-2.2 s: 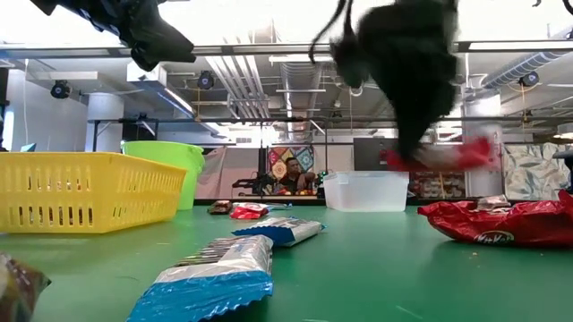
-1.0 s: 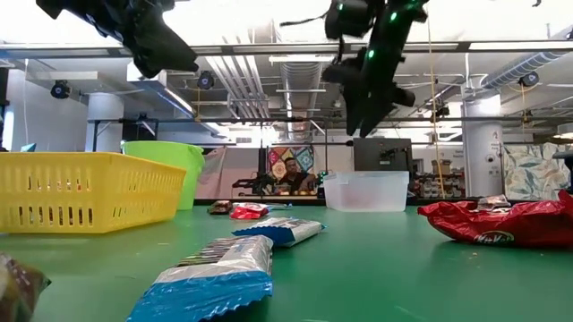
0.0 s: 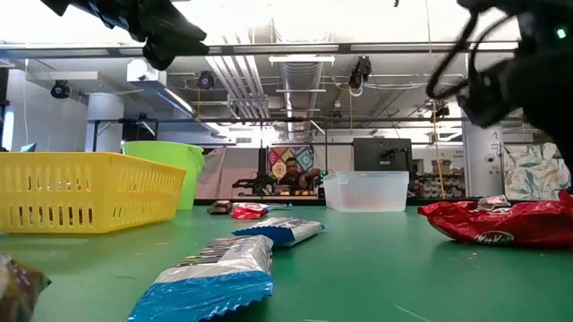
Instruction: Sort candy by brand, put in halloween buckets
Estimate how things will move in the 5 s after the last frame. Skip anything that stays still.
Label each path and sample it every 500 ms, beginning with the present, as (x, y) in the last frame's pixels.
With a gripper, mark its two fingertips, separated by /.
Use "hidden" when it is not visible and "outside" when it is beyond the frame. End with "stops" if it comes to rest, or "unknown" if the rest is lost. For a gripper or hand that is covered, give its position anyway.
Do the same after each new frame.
dark brown chocolate bar: hidden hidden (450, 148) (339, 53) (312, 26) (312, 21) (306, 13) (229, 213) (227, 215) (227, 215) (208, 193)
robot's left gripper: (207, 51)/(205, 40) (212, 51)/(210, 40) (220, 39)/(212, 27) (253, 23)/(240, 14) (283, 16)/(272, 6) (289, 17)/(287, 16) (269, 4)/(269, 4) (146, 64)/(146, 64) (161, 54)/(161, 54) (163, 37)/(163, 37) (169, 33)/(169, 33)
robot's right gripper: outside outside (483, 173)/(488, 179) (308, 25)/(308, 41) (302, 12)/(301, 29) (302, 6)/(300, 22) outside/(295, 29) (282, 18)/(281, 51) (265, 119)/(262, 127) (245, 193)/(237, 188) (241, 216)/(240, 215)

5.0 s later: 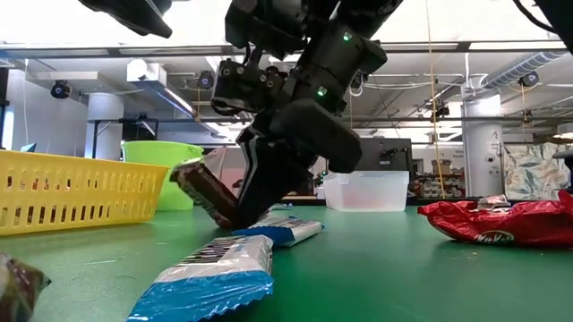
dark brown chocolate bar: (208, 193) (220, 86) (198, 20) (182, 27) (167, 34) (59, 131) (88, 165) hidden hidden hidden hidden
shiny brown candy bar: (18, 290) (18, 290) (18, 290) (18, 290) (18, 290) (18, 290) (18, 290) (18, 290) (18, 290) (18, 290) (46, 231)
robot's left gripper: (169, 33)/(169, 33) (182, 16)/(179, 13) (210, 3)/outside outside (169, 2)/(168, 1) (84, 119)/(83, 118) (94, 130)/(85, 125) (121, 34)/(106, 19) outside outside outside
robot's right gripper: (241, 216)/(240, 215) (234, 106)/(233, 107) (204, 42)/(203, 44) (204, 51)/(204, 52) (200, 45)/(204, 63) (217, 79)/(225, 105) outside/(269, 43) outside/(221, 31) outside/(88, 39) outside/(83, 84) outside/(75, 226)

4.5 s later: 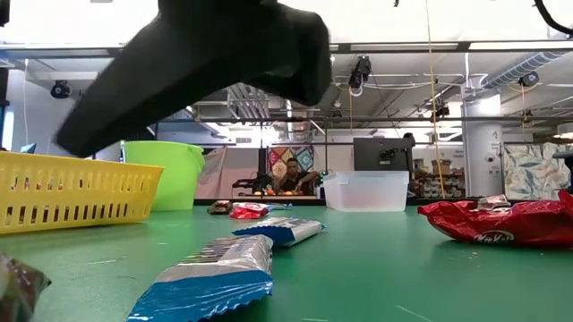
shiny brown candy bar: (18, 290) (46, 231) (73, 172) (56, 116) hidden hidden hidden hidden hidden hidden hidden
white and blue Hershey's bar: (281, 231) (281, 231) (281, 231) (281, 231) (281, 231) (281, 231) (280, 229) (275, 220) (268, 219) (264, 199) (270, 102)
robot's right gripper: outside/(83, 84) outside/(75, 226) (67, 124)/(70, 125) (68, 97)/(70, 98) (90, 134)/(110, 139) (243, 106)/(238, 114) (326, 188)/(292, 184) (309, 226)/(272, 214) (298, 233)/(287, 232) (296, 215)/(288, 215) (311, 117)/(305, 124)

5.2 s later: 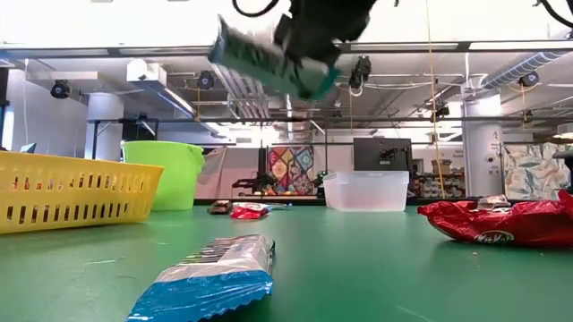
white and blue Hershey's bar: (272, 63) (257, 20) (233, 18) (210, 17) (186, 16) (182, 93) hidden hidden hidden hidden hidden
robot's left gripper: outside outside outside outside (196, 24)/(195, 24) (170, 117)/(170, 117) (164, 142)/(168, 143) (185, 112)/(189, 110) (221, 47)/(220, 37) (222, 42)/(221, 33) (236, 41)/(235, 32)
robot's right gripper: (293, 47)/(288, 58) outside/(266, 6) outside outside (280, 28)/(278, 56) (296, 82)/(296, 95) (309, 119)/(312, 131) (331, 120)/(339, 134) (442, 133)/(445, 141) (514, 171)/(530, 170) (522, 205)/(544, 203)

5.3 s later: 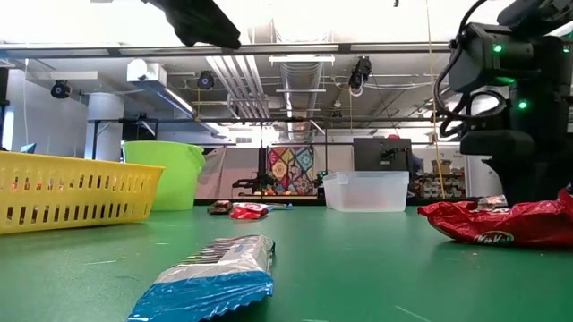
white and blue Hershey's bar: hidden hidden hidden (393, 90) (392, 70) (391, 77) (369, 84) (213, 115) (154, 136) hidden hidden
robot's left gripper: (239, 46)/(238, 38) (247, 61)/(247, 54) (278, 56)/(266, 47) (345, 60)/(340, 59) (364, 66)/(359, 67) (370, 62)/(369, 62) (346, 65)/(346, 64) (210, 99)/(210, 99) (160, 130)/(160, 131) (173, 127)/(174, 128) (213, 82)/(213, 78)
robot's right gripper: (519, 218)/(539, 217) (513, 215)/(520, 215) (419, 158)/(423, 166) (384, 80)/(384, 94) (382, 59)/(380, 74) (383, 59)/(381, 78) (382, 43)/(377, 78) (376, 49)/(372, 83) (368, 61)/(365, 91) (361, 68)/(362, 97) (400, 105)/(406, 124)

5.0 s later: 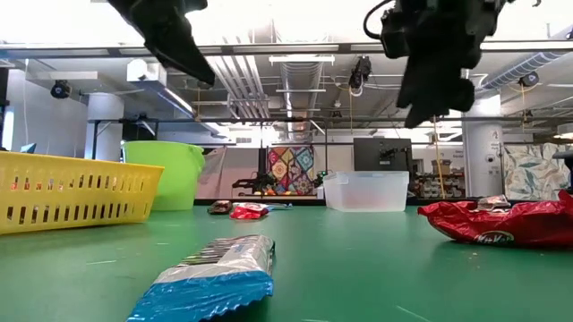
red KitKat bar: (503, 222) (503, 222) (502, 222) (485, 202) (425, 125) (385, 155) (368, 174) (367, 186) (366, 199) stops
robot's left gripper: (213, 82)/(213, 78) (220, 73)/(221, 70) (221, 75)/(222, 71) (225, 73)/(226, 69) (241, 51)/(241, 44) (245, 35)/(245, 22) (240, 40)/(241, 24) (221, 48)/(223, 30) (201, 45)/(202, 30) (190, 34)/(191, 26) (188, 26)/(190, 23)
robot's right gripper: (400, 105)/(406, 124) (494, 135)/(478, 151) (563, 188)/(533, 200) (555, 225)/(550, 225) (418, 102)/(417, 104) (368, 126)/(370, 126) (359, 154)/(366, 155) (339, 131)/(343, 134) (272, 125)/(278, 129) (249, 175)/(257, 175) (253, 204)/(261, 201)

